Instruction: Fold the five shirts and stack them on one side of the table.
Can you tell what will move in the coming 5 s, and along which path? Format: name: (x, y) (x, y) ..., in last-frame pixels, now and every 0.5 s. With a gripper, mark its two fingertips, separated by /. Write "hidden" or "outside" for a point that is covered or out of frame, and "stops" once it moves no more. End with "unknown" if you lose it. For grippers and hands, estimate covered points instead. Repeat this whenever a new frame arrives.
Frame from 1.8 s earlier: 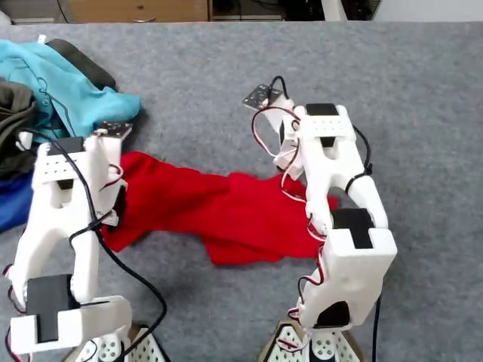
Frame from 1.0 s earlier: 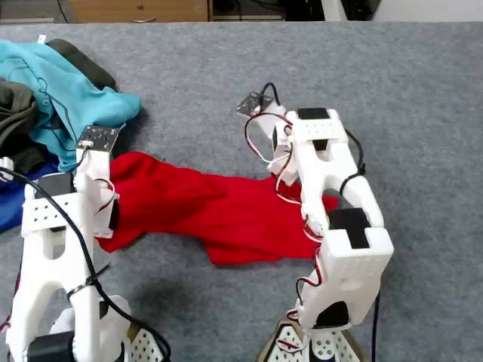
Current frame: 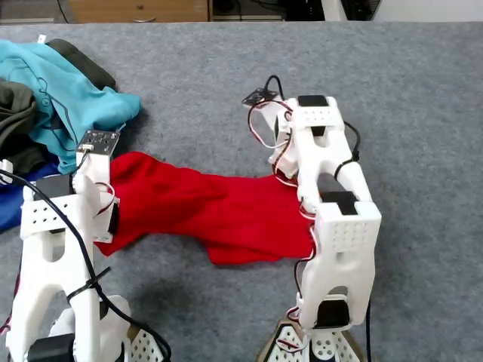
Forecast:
red T-shirt: (214, 208) (223, 181) (233, 162) (250, 174) (266, 185) (273, 194) (279, 178) (286, 136) (277, 128) (275, 146) (270, 170)
left gripper: (100, 238)/(94, 241) (92, 195)/(85, 197) (79, 161)/(72, 163) (50, 163)/(44, 168) (21, 165)/(17, 172) (13, 144)/(7, 150) (65, 97)/(55, 99) (135, 55)/(127, 57) (157, 47)/(149, 48) (161, 82)/(153, 83) (165, 140)/(158, 140)
right gripper: (294, 178)/(289, 183) (312, 108)/(306, 113) (326, 51)/(319, 57) outside outside outside outside (443, 14)/(434, 19) (405, 26)/(397, 32) (390, 63)/(382, 69) (380, 112)/(373, 118)

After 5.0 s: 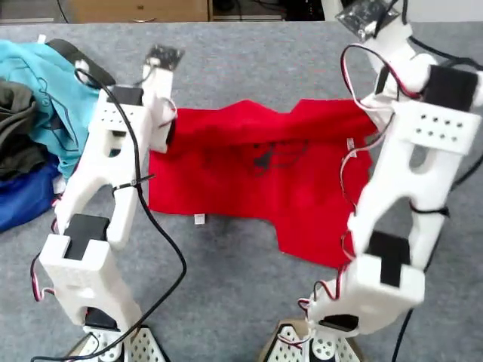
red T-shirt: (270, 170) (269, 181) stops
left gripper: (165, 140)/(158, 140) (159, 178)/(152, 176) (159, 195)/(152, 194) (161, 198)/(152, 196) (166, 184)/(152, 183) (164, 173)/(148, 174) (159, 162)/(144, 164) (161, 148)/(147, 149) (158, 143)/(148, 144) (156, 139)/(149, 139) (164, 140)/(156, 140)
right gripper: (380, 112)/(373, 118) (366, 179)/(359, 185) (356, 224)/(349, 231) (357, 228)/(348, 237) (341, 202)/(328, 212) (326, 208)/(311, 220) (324, 232)/(310, 245) (340, 210)/(327, 222) (357, 187)/(347, 196) (375, 165)/(367, 170) (375, 154)/(367, 156)

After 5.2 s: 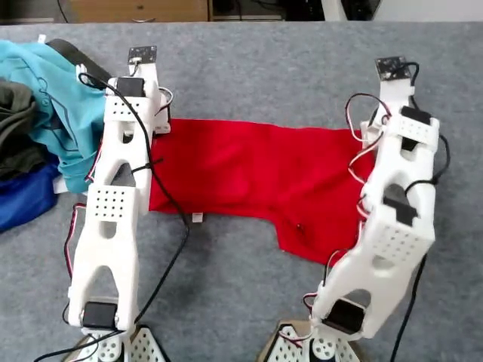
left gripper: (167, 140)/(159, 140) (159, 136)/(152, 137) (171, 153)/(160, 153) (175, 162)/(164, 162) (176, 169)/(166, 168) (177, 176)/(168, 175) (172, 185)/(162, 183) (165, 192)/(152, 190) (149, 216)/(137, 214) stops
right gripper: (375, 149)/(367, 151) (392, 130)/(384, 131) (392, 156)/(383, 157) (385, 174)/(376, 176) (376, 190)/(368, 194) (368, 207)/(359, 211) (379, 214)/(370, 220) (362, 226)/(352, 239) (344, 244)/(340, 261) (340, 253)/(338, 260) (349, 195)/(346, 203)

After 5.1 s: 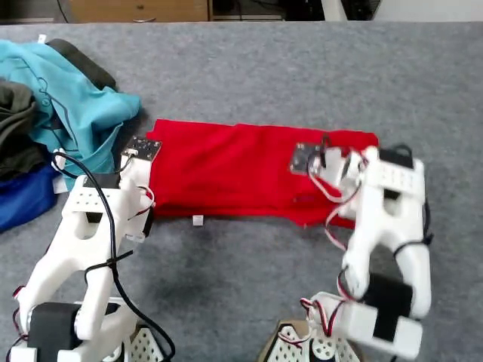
red T-shirt: (264, 173) (261, 167) (260, 167) (260, 167) (260, 168) (268, 169) (289, 170) (306, 168) (318, 168) stops
left gripper: (149, 216)/(137, 216) (150, 216)/(137, 215) (154, 202)/(139, 203) (161, 184)/(141, 187) (165, 179)/(147, 180) (194, 179)/(186, 177) (267, 176)/(260, 174) (313, 172)/(306, 170) (332, 163)/(323, 161) (313, 147)/(298, 145) (293, 130)/(273, 128)
right gripper: (350, 184)/(348, 192) (345, 152)/(340, 160) (356, 161)/(349, 168) (373, 182)/(364, 186) (388, 197)/(379, 197) (405, 201)/(396, 199) (409, 201)/(400, 197) (408, 200)/(399, 196) (406, 199)/(398, 196) stops

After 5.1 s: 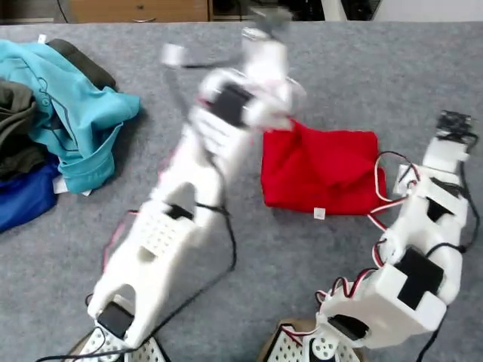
left gripper: (289, 127)/(268, 125) (227, 129)/(208, 129) (196, 194)/(183, 194) (188, 208)/(178, 209) (187, 208)/(177, 208) (186, 207)/(177, 208) (186, 207)/(177, 208) (191, 213)/(181, 212) (195, 218)/(186, 216) (234, 186)/(225, 184) (268, 159)/(259, 156)
right gripper: (405, 196)/(396, 194) (352, 167)/(343, 173) (328, 161)/(318, 168) (354, 127)/(345, 132) (343, 149)/(334, 154) (350, 151)/(341, 155) (392, 114)/(382, 117) (389, 122)/(379, 124) (386, 130)/(377, 132) (390, 157)/(381, 158) (392, 184)/(384, 183)

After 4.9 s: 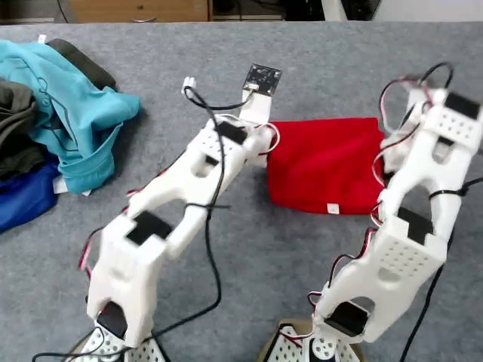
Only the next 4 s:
red T-shirt: (328, 166) (330, 169) (329, 169) (328, 169) (328, 169) (328, 169) (328, 169) (328, 168) (331, 145)
left gripper: (266, 161)/(257, 158) (277, 151)/(269, 149) (281, 147)/(272, 145) (276, 148)/(267, 146) (270, 143)/(261, 140) (222, 151)/(213, 149) (203, 174)/(194, 172) (198, 199)/(189, 197) (198, 203)/(189, 201)
right gripper: (393, 179)/(385, 178) (387, 205)/(379, 204) (406, 194)/(397, 192) (403, 206)/(391, 205) (416, 201)/(401, 201) (375, 207)/(358, 202) (365, 208)/(345, 201) (353, 198)/(346, 195) (370, 160)/(362, 157)

